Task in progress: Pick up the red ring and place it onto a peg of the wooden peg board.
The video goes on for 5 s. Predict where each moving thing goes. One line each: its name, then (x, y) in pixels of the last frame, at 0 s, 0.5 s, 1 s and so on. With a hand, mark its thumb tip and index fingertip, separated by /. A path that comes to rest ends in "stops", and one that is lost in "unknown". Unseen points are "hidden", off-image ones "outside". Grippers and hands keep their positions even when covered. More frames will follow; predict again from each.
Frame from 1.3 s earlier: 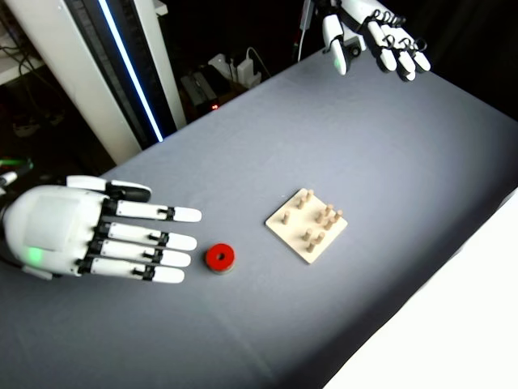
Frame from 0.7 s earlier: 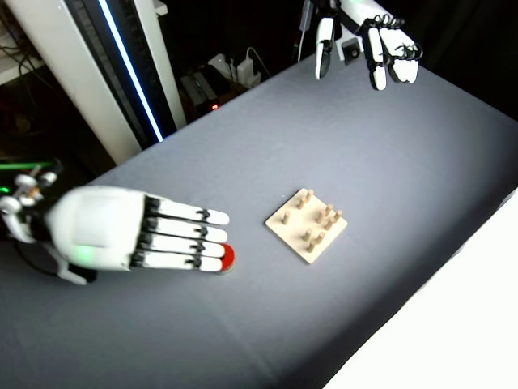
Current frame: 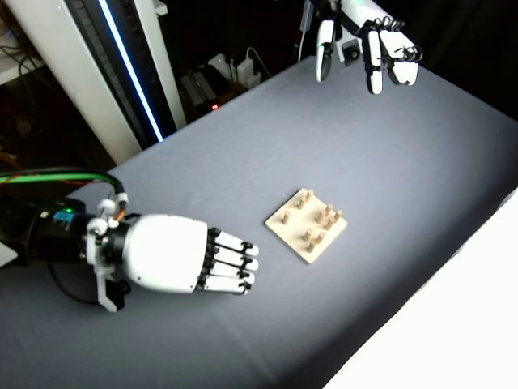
left robot hand: (206, 245)/(257, 250) (207, 251)/(248, 258) (208, 253)/(235, 259) (206, 250)/(247, 254) (200, 253)/(250, 259) (196, 260)/(232, 271) (198, 261)/(221, 270) (210, 244)/(233, 249) (226, 226)/(249, 228) (266, 207)/(286, 205) (276, 207)/(297, 204)

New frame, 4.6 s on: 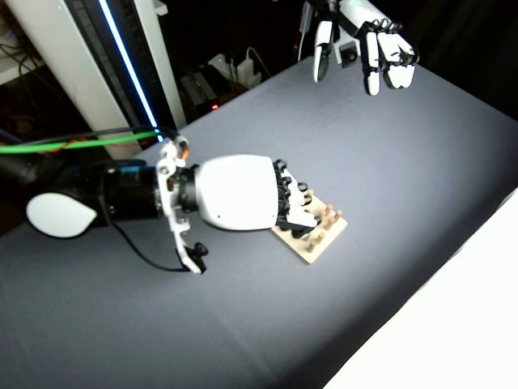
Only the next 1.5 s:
left robot hand: (274, 203)/(294, 200) (277, 208)/(297, 205) (279, 212)/(299, 208) (279, 213)/(299, 210)

